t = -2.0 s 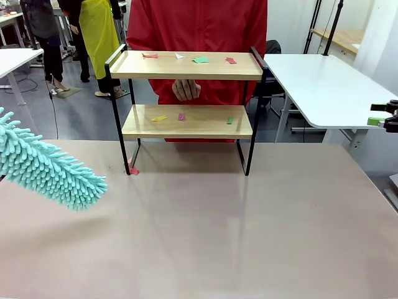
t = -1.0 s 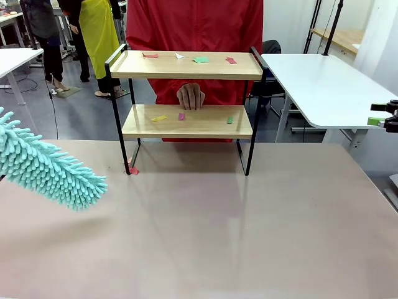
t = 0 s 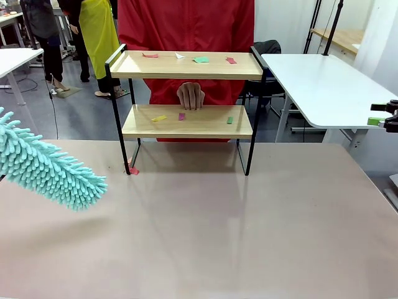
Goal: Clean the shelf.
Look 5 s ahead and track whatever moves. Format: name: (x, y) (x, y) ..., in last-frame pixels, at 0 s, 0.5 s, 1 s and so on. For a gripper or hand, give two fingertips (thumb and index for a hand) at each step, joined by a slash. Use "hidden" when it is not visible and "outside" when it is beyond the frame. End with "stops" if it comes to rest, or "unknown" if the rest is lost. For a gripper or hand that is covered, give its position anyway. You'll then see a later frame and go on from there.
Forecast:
turquoise microfiber duster: (44, 163) (96, 148) (135, 140) (170, 134) (183, 131) (186, 119) (200, 108) (214, 101) (218, 96) (224, 94) (229, 97)
robot's left gripper: outside outside (77, 135)/(78, 132) (107, 144)/(106, 141) (115, 145)/(113, 143) (130, 134)/(126, 132) (170, 128)/(165, 126) (194, 122)/(189, 121) (206, 114)/(201, 113) (220, 107)/(214, 107) (240, 114)/(235, 113)

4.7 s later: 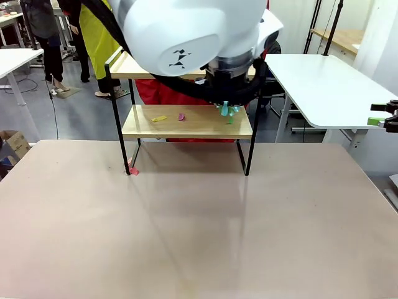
turquoise microfiber duster: (228, 93) (230, 100) (232, 107) (234, 113) (223, 115) (199, 115) (165, 113) (136, 107) (126, 102) (131, 102) (132, 109)
magenta paper scrap: (182, 116) (182, 116) (182, 116) (182, 116) (182, 116) hidden hidden hidden (164, 156) stops
small green paper strip: (230, 120) hidden hidden hidden hidden hidden hidden (135, 152) (135, 155) stops
robot's left gripper: (229, 111)/(224, 110) (243, 118)/(237, 117) (244, 137)/(239, 137) (244, 139)/(239, 139) (232, 142)/(227, 141) (202, 146)/(197, 145) (159, 143)/(154, 141) (106, 141)/(101, 138) (107, 127)/(101, 124) (112, 129)/(106, 126) (128, 143)/(122, 141)

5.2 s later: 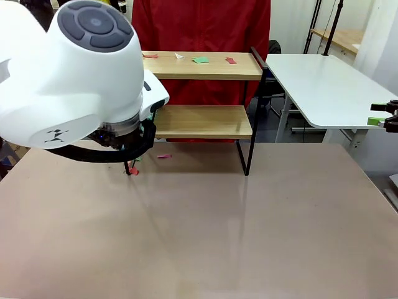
turquoise microfiber duster: (131, 113) (124, 117) (120, 105) (131, 101) (152, 97) (173, 100) (182, 115) (136, 151) (97, 152) (59, 152) (50, 154)
robot's left gripper: (129, 151)/(123, 150) (112, 156)/(106, 154) (103, 128)/(97, 126) (107, 127)/(101, 125) (135, 123)/(130, 121) (127, 120)/(122, 118) (107, 124)/(106, 121) (55, 140)/(55, 136) outside outside outside

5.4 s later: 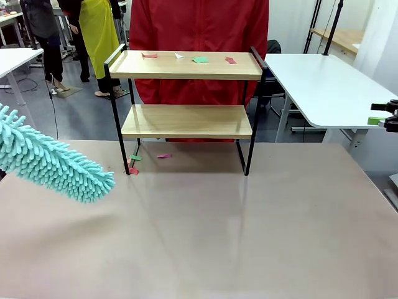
turquoise microfiber duster: (49, 156) (49, 156) (49, 156) (49, 156) (49, 156) hidden hidden hidden hidden hidden (227, 9)
person's hand: outside (207, 86)/(211, 92) (197, 55)/(195, 59) (195, 49)/(192, 53) (195, 49)/(192, 53) outside outside outside outside outside outside
robot's left gripper: outside outside outside outside outside outside (3, 44)/(3, 39) outside outside outside (198, 5)/(191, 3)

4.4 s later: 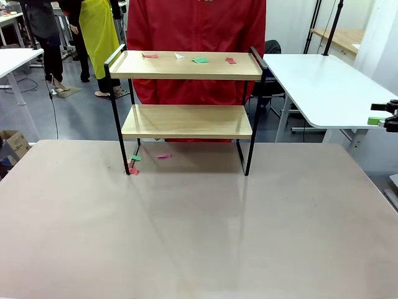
turquoise microfiber duster: hidden hidden (229, 13) (234, 23) (239, 33) (245, 42) (246, 48) (233, 50) (196, 52) (127, 62) (58, 37)
coral red paper scrap: (150, 55) (150, 55) (150, 55) (150, 55) (150, 55) (150, 55) (150, 55) (150, 55) (150, 55) hidden (115, 70)
white paper scrap: (180, 56) (180, 56) (180, 56) (180, 56) (180, 56) (180, 56) (180, 56) (180, 56) (178, 56) hidden (138, 167)
large green paper scrap: (200, 60) (200, 60) (200, 60) (200, 60) (200, 60) (200, 60) (200, 60) (200, 60) (176, 62) (119, 82) (105, 176)
red paper scrap: (231, 60) (231, 60) (231, 60) (231, 60) (231, 60) (231, 61) (231, 61) (218, 61) hidden hidden (137, 144)
robot's left gripper: outside outside (209, 17)/(202, 16) (232, 26)/(225, 26) (257, 31)/(250, 32) (260, 50)/(253, 50) (264, 60)/(258, 60) (245, 66)/(239, 65) (203, 68)/(197, 67) (126, 91)/(119, 89) (36, 54)/(25, 51)

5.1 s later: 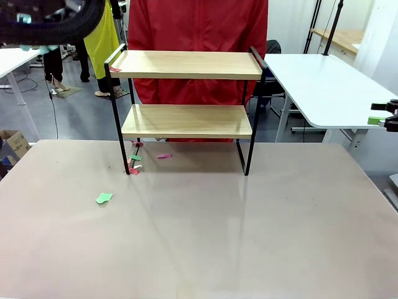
turquoise microfiber duster: (45, 30) (50, 29) (64, 9) hidden (150, 2) (163, 14) (152, 42) (119, 39) (87, 36) (76, 30) (99, 19)
robot's left gripper: (36, 45)/(24, 41) (46, 43)/(35, 40) (60, 20)/(49, 17) outside (145, 6)/(136, 7) (152, 29)/(144, 30) (138, 61)/(131, 62) (121, 81)/(114, 82) (68, 77)/(59, 77) (49, 41)/(39, 40) (45, 21)/(35, 21)

